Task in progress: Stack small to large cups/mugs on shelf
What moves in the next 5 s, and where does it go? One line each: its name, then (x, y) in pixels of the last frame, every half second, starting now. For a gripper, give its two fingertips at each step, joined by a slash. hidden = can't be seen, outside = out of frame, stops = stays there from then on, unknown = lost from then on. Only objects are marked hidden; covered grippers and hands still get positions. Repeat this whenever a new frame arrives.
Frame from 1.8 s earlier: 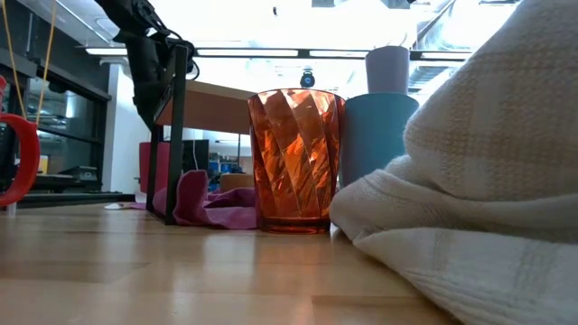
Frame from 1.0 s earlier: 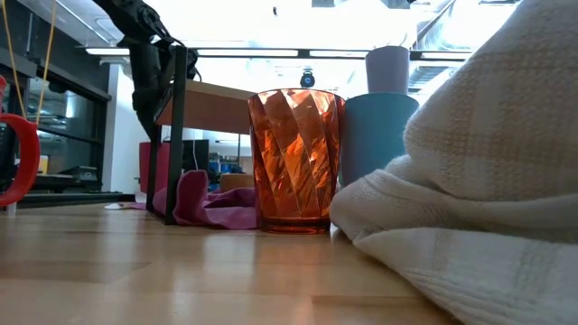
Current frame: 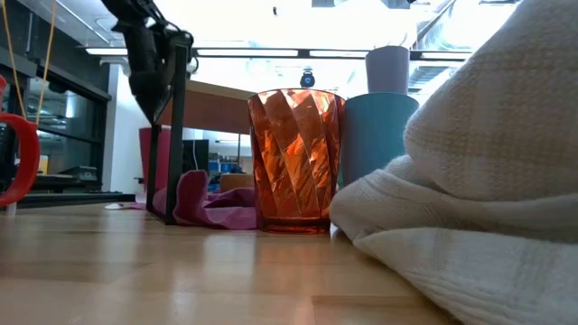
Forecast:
pink cup: (156, 155) (164, 110) (208, 66) (242, 56) (262, 50) (281, 60) (284, 60) (266, 59) (269, 62) (273, 65) (275, 68)
left gripper: (156, 133)/(160, 133) (160, 82)/(163, 82) (197, 36)/(200, 36) (228, 25)/(232, 24) (247, 22)/(251, 21) (265, 29)/(268, 28) (268, 29)/(272, 28) (253, 27)/(256, 26) (254, 30)/(258, 29) (259, 34)/(263, 33) (262, 37)/(266, 36)

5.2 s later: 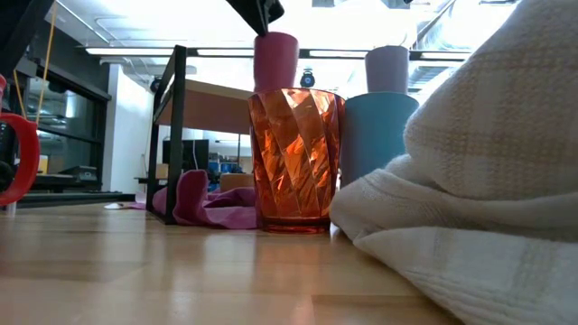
left gripper: (262, 37)/(267, 37) (274, 35)/(279, 38) outside outside outside outside outside outside outside outside outside

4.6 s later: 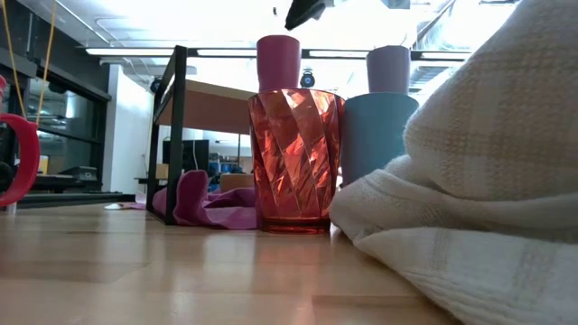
pink cup: (279, 71) (279, 71) (279, 71) (280, 72) (281, 72) (285, 73) (290, 74) (309, 76) (328, 78) (341, 81) (344, 82)
right gripper: (287, 22)/(287, 30) (283, 28)/(285, 37) (280, 33)/(282, 43) (282, 40)/(284, 46) (285, 45)/(287, 48) (286, 46)/(288, 49) (288, 47)/(290, 50) (306, 50)/(308, 52) (324, 53)/(326, 55) (336, 57)/(338, 59) (339, 59)/(341, 60)

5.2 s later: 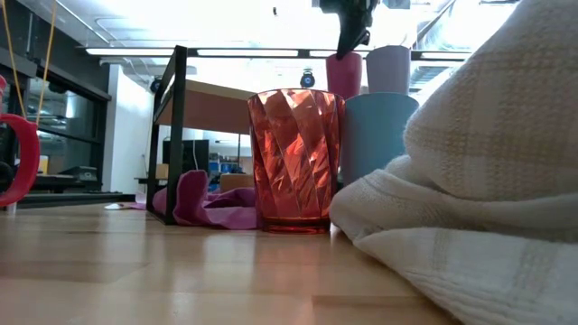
pink cup: (343, 82) (344, 86) (344, 89) (344, 92) (346, 92) (347, 92) stops

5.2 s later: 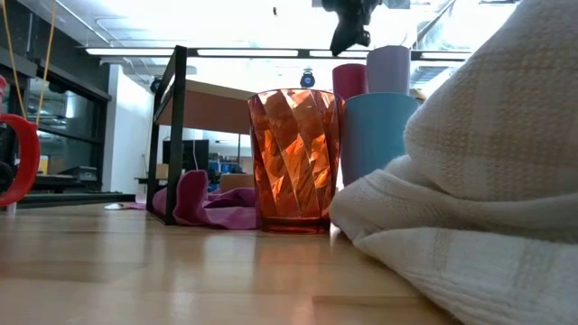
right gripper: (332, 51)/(335, 56) outside outside outside outside outside outside outside (409, 32)/(406, 32) (408, 56)/(404, 57) (400, 73)/(396, 75)

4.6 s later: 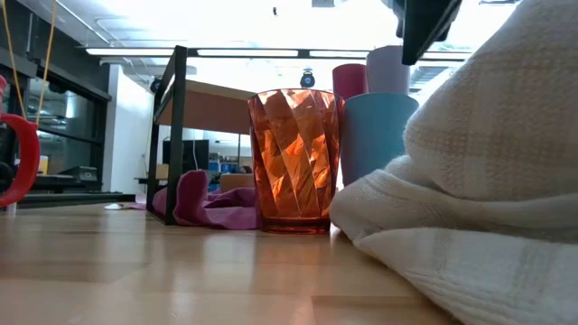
light blue cup: (378, 158) (378, 158) (378, 158) (377, 158) (377, 158) (379, 151) (377, 106) (371, 53) (366, 44) (361, 61) (359, 72)
right gripper: (408, 64)/(404, 65) (398, 75)/(395, 78) (388, 87)/(386, 92) (381, 100)/(379, 105) (376, 108)/(376, 111) (375, 102)/(375, 104) (372, 58)/(374, 60) outside outside outside (350, 40)/(353, 42)

